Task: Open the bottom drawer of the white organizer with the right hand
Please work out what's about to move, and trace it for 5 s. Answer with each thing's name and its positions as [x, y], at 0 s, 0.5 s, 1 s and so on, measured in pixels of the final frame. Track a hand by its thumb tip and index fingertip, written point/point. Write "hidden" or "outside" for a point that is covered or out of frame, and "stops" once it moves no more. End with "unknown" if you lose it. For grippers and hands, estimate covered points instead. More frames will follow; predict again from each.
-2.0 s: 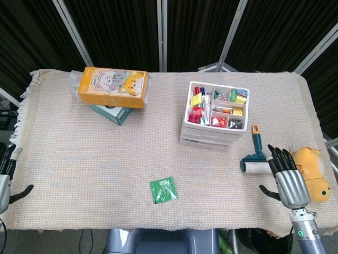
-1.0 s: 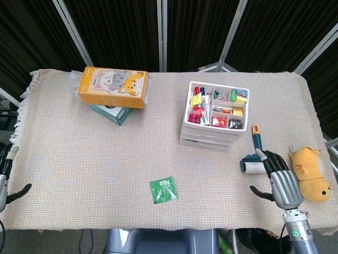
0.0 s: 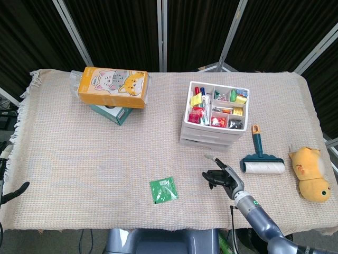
right robot hand: [203, 174]/[205, 156] [195, 167]/[198, 155] [194, 159]/[198, 149] [198, 153]/[200, 147] [196, 152]/[196, 148] [199, 149]/[199, 145] [199, 149]/[198, 145] [198, 154]/[197, 149] [196, 161]/[196, 155] [196, 174]/[199, 158] [221, 169]/[229, 149]

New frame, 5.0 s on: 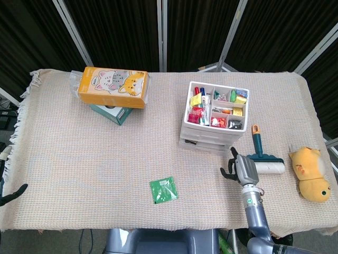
clear bottom drawer: [205, 137] [205, 137] [204, 141] [203, 153] [201, 158] stops
small dark green cube: hidden hidden [223, 149] [222, 159] [220, 164] stops
right robot hand: [221, 169]/[229, 149] [218, 168]/[225, 148] [215, 172]/[221, 153] [214, 183]/[219, 164] [214, 189]/[218, 170] [215, 190]/[217, 167] [219, 183]/[221, 160] [221, 173]/[224, 154] [219, 169]/[223, 153] [219, 171]/[222, 156] [219, 171]/[222, 157]

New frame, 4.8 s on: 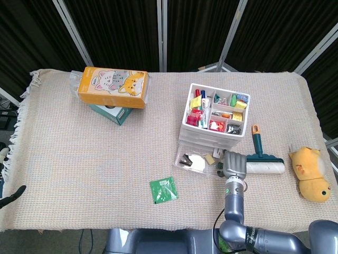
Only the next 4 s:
small dark green cube: [220, 165] [221, 166] [221, 164] [222, 163] [225, 160] [247, 157] [265, 158] [268, 158] [271, 148]
right robot hand: [218, 172]/[221, 157] [220, 170]/[223, 157] [221, 168]/[223, 157] [221, 166]/[224, 156] [225, 164]/[227, 154] [248, 161]/[252, 152] [266, 163]/[270, 154] [270, 166]/[275, 154] [270, 168]/[277, 148]

